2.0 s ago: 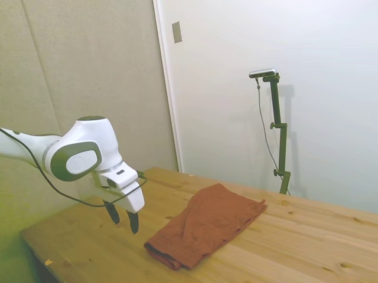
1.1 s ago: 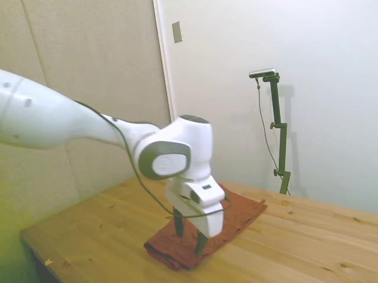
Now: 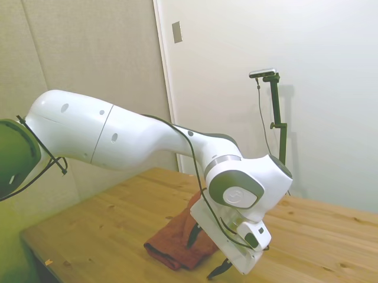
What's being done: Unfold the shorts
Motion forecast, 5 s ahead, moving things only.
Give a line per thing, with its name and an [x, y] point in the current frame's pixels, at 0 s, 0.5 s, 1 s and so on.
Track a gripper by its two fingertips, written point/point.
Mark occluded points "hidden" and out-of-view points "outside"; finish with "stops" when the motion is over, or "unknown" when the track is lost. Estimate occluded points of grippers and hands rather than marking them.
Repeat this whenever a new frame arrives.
rust-red shorts: [205, 226] [205, 226] [205, 226] [204, 225] [203, 225] [200, 224] [198, 224] [195, 224] stops
gripper: [209, 276]/[190, 250] [200, 268]/[181, 245] [198, 268]/[179, 245] [192, 268]/[180, 252] [188, 264]/[184, 260] [188, 247]/[188, 247] [165, 207]/[165, 207] [138, 206]/[138, 206] [132, 208]/[132, 208] [137, 203]/[128, 199] [184, 196]/[169, 185]

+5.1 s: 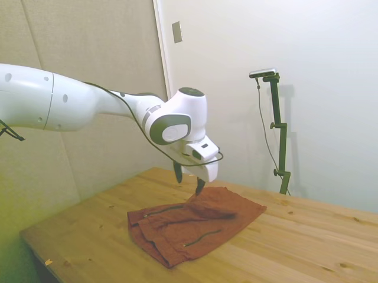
gripper: [197, 194]/[182, 183] [243, 213]/[232, 198] [238, 221]/[229, 206] [236, 222]/[225, 207] [233, 217]/[226, 209] [228, 213]/[227, 211] [221, 208]/[221, 208] [200, 188]/[200, 188] [189, 176]/[189, 176] [175, 175]/[175, 175] [175, 172]/[172, 169]

